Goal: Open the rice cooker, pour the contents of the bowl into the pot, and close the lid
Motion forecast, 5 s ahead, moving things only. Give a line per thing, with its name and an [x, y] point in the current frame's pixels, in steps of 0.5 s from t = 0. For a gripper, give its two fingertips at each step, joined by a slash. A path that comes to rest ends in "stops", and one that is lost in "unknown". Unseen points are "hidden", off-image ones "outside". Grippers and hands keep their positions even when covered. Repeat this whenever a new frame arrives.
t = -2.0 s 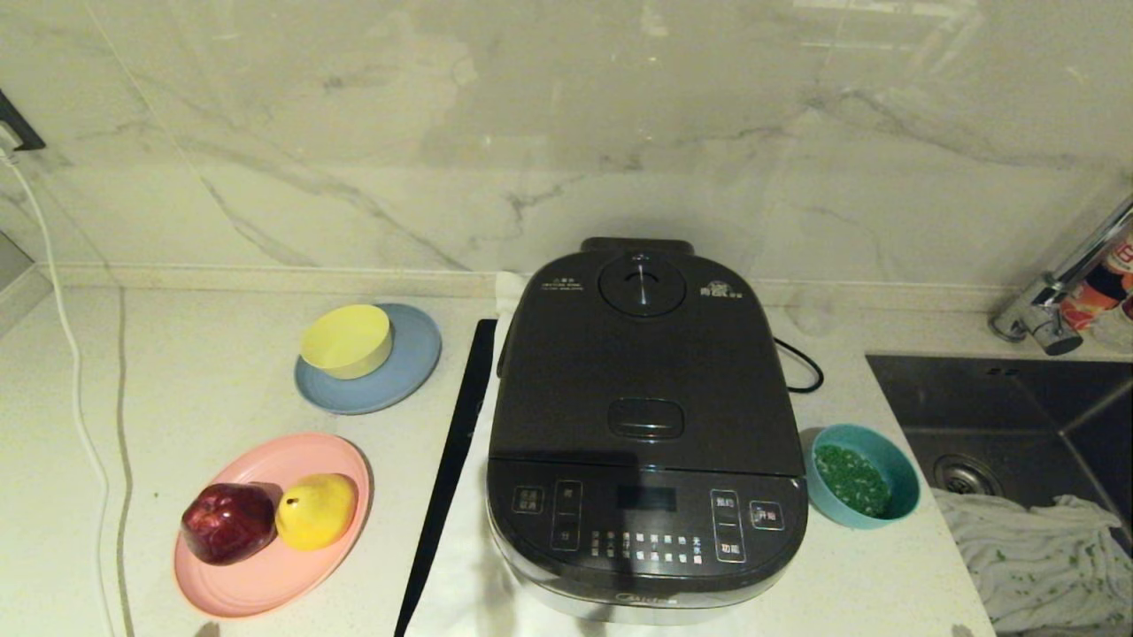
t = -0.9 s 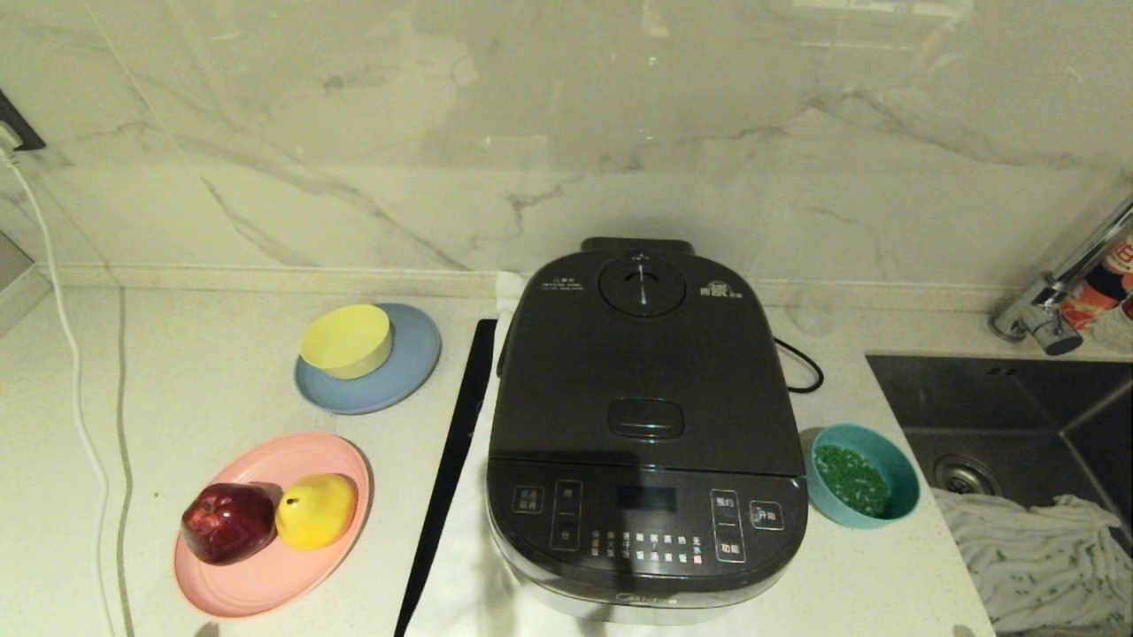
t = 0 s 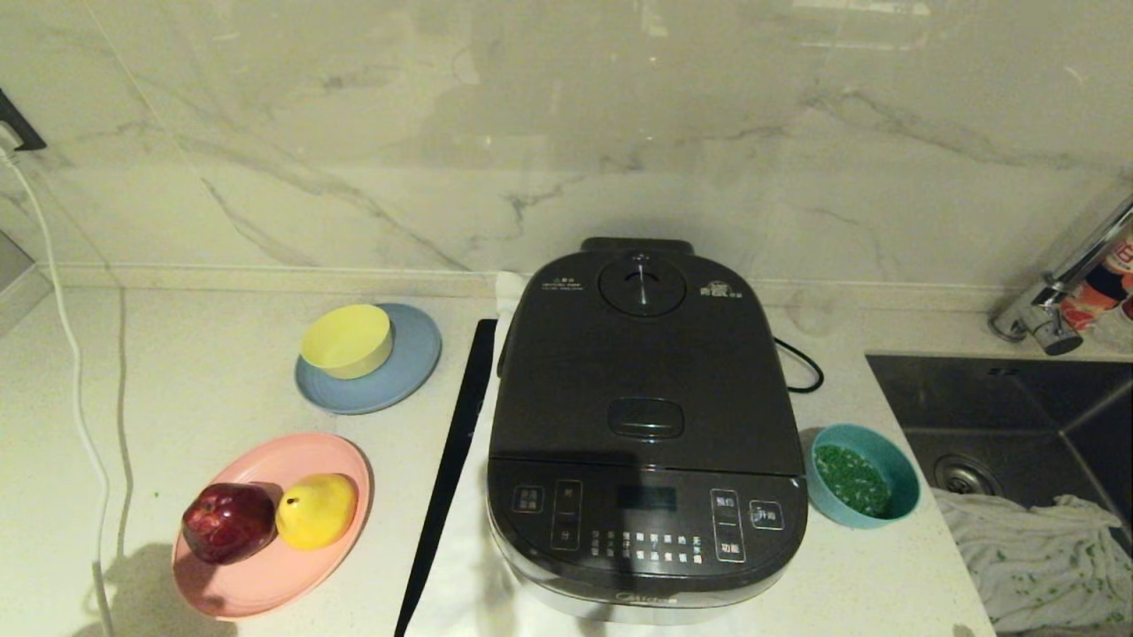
robot's left gripper: outside [90, 202]/[91, 202] [376, 239]/[377, 238] [518, 371]/[519, 371] [555, 432]/[556, 432] [599, 462]/[600, 462] [617, 464]/[618, 465] [630, 458]/[631, 458] [639, 440]/[640, 440] [636, 416]/[637, 416] [623, 401]/[624, 401]

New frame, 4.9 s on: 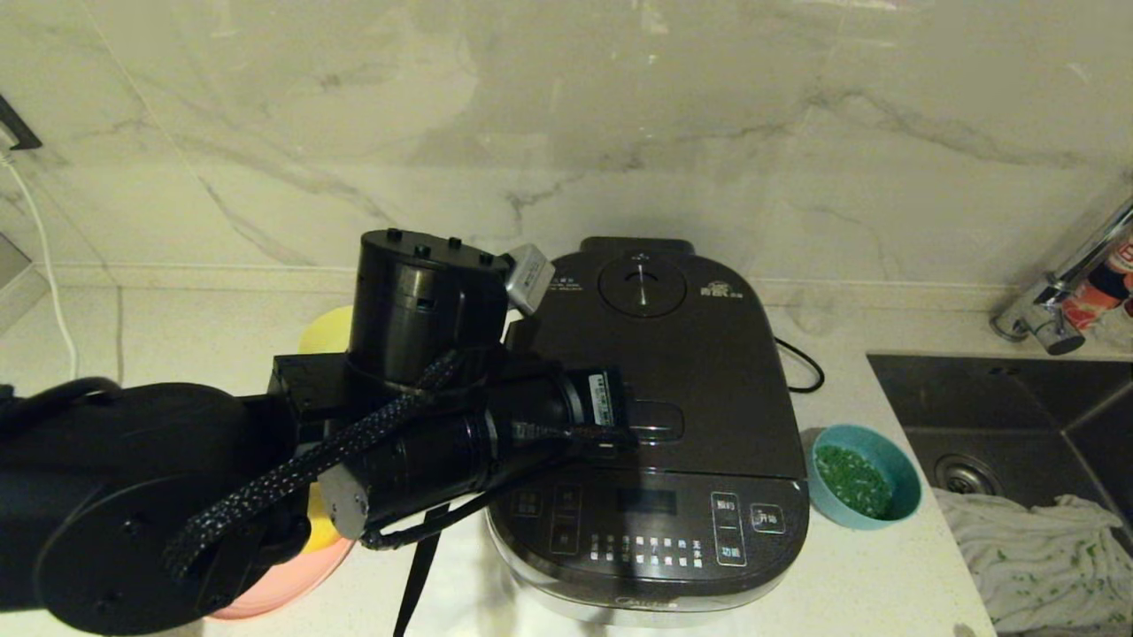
black rice cooker lid: [644, 361] [644, 361] [644, 361] [644, 361] [644, 361] [645, 360] [650, 348] [665, 306] [672, 192] [673, 154] [673, 152]
robot's left gripper: [627, 395]/[628, 395] [611, 417]/[613, 417] [625, 429]/[626, 429] [633, 440]/[634, 440] [624, 434]/[625, 434] [622, 424]/[623, 424] [623, 391]/[625, 391] [599, 305]/[600, 305] [468, 141]/[470, 140] [443, 251]/[444, 251] [553, 319]/[554, 320]

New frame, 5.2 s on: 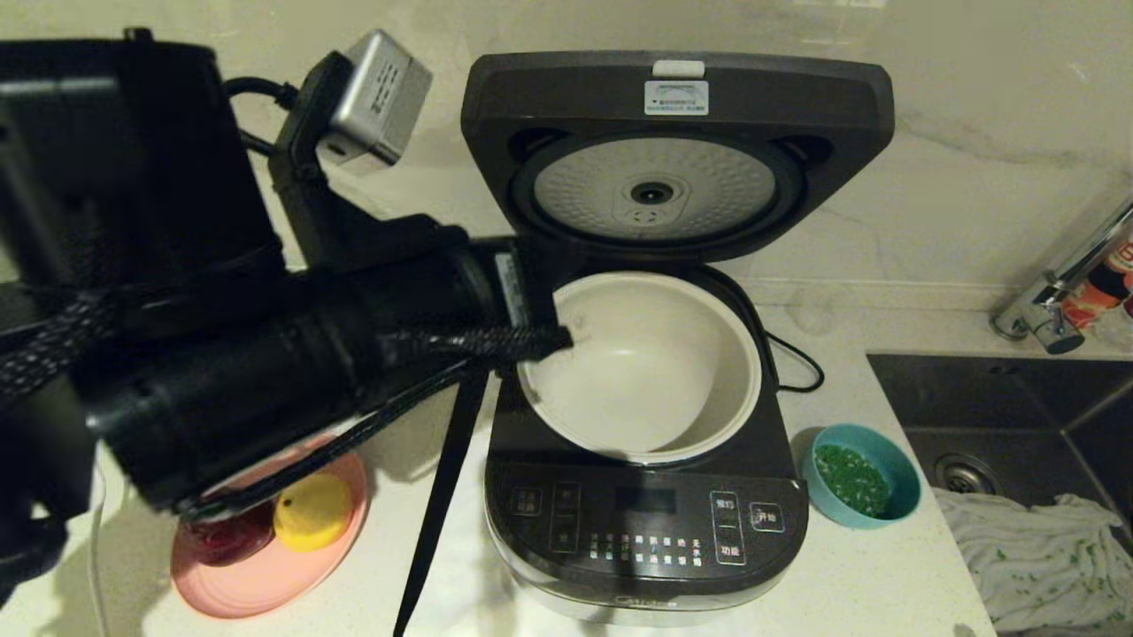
black rice cooker lid: [673, 152] [673, 151] [673, 129] [667, 116] stops
robot's left gripper: [578, 248]/[579, 247] [611, 185]/[613, 185] [625, 140]/[626, 140] [626, 119]/[627, 119] [628, 121]/[629, 121] [582, 149]/[583, 149] [366, 196]/[368, 197] outside outside outside outside

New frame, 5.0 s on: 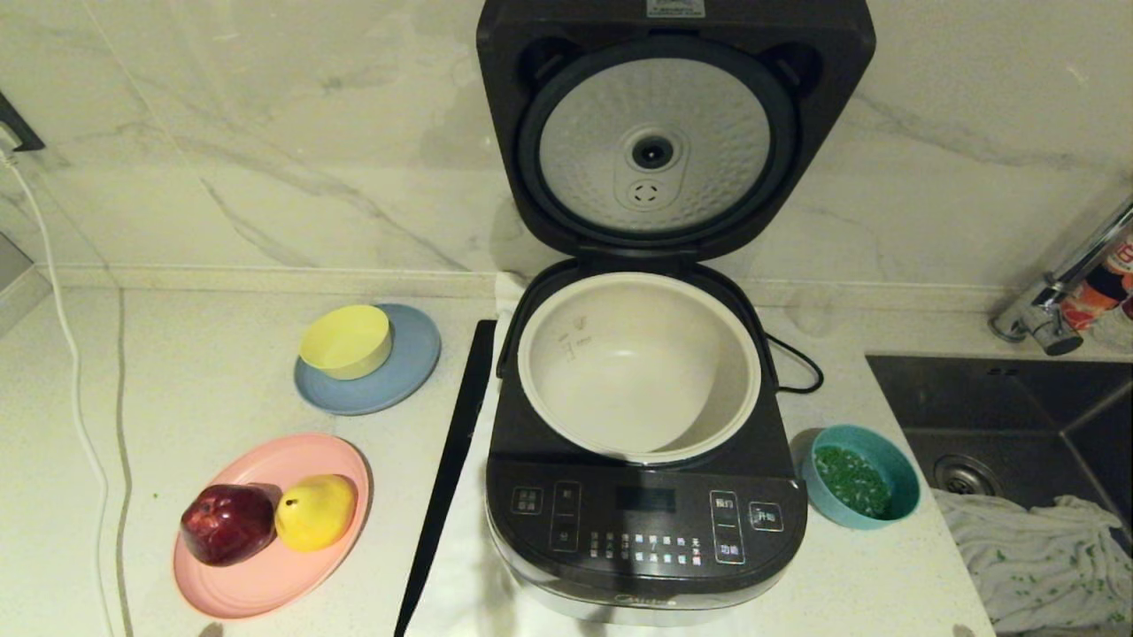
robot's right gripper: outside outside outside outside outside outside outside [1102, 273]/[1104, 273] [1085, 276]/[1086, 276] [1064, 270]/[1066, 270] [1043, 274]/[1045, 274]

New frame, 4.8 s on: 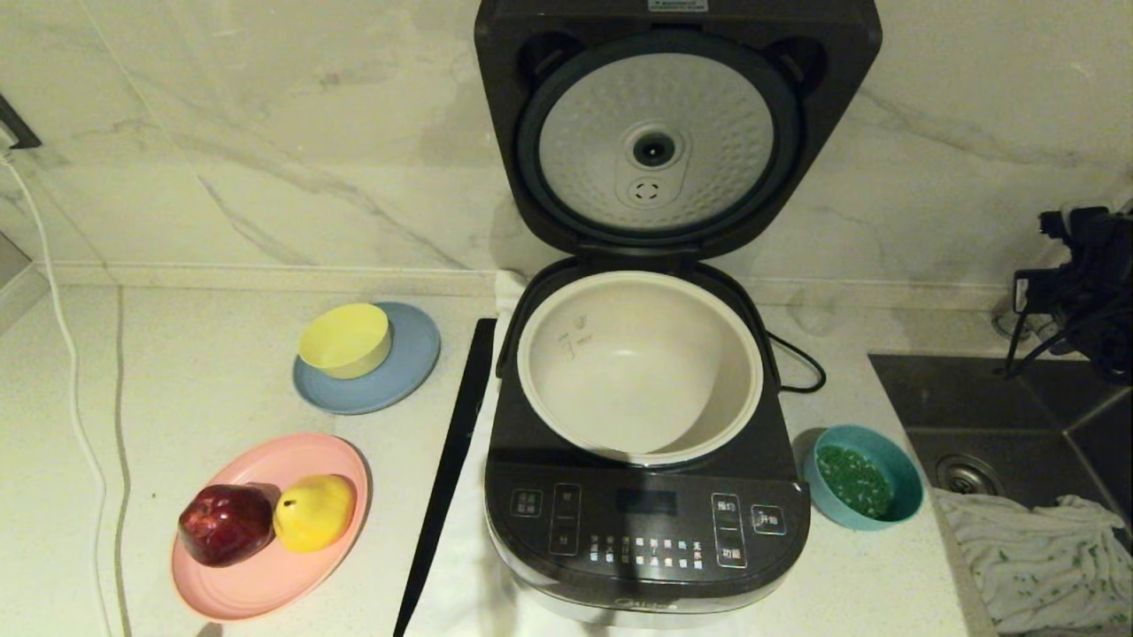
robot's right gripper: [1049, 274]/[1051, 274] [1034, 277]/[1035, 277] [1029, 280]/[1030, 280] [1042, 287]/[1043, 287] [1052, 298]/[1053, 298] [1048, 331]/[1050, 331] [1051, 305]/[1053, 305] [992, 382]/[999, 383] [950, 450]/[1011, 462] [902, 476]/[982, 492] [873, 457]/[956, 473]

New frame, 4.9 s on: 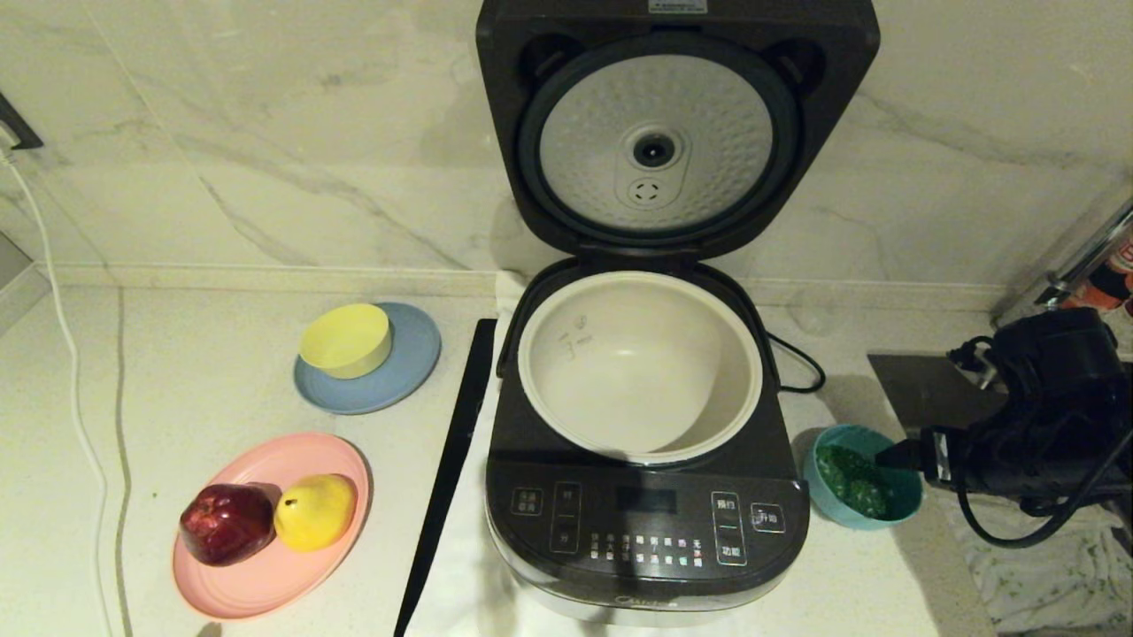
teal bowl with green contents: [862, 476] [862, 476] [862, 476] [864, 475] [866, 475] [887, 468] [930, 455] [973, 441] [1037, 438] [1111, 439] [1121, 439]
robot's right gripper: [875, 458]/[959, 474] [867, 446]/[951, 464] [871, 449]/[956, 468] [875, 462]/[960, 483] [879, 469]/[954, 488] [915, 483]/[917, 484] [920, 482]/[923, 483] [979, 463]/[981, 464] [1100, 452]/[1102, 454] outside outside

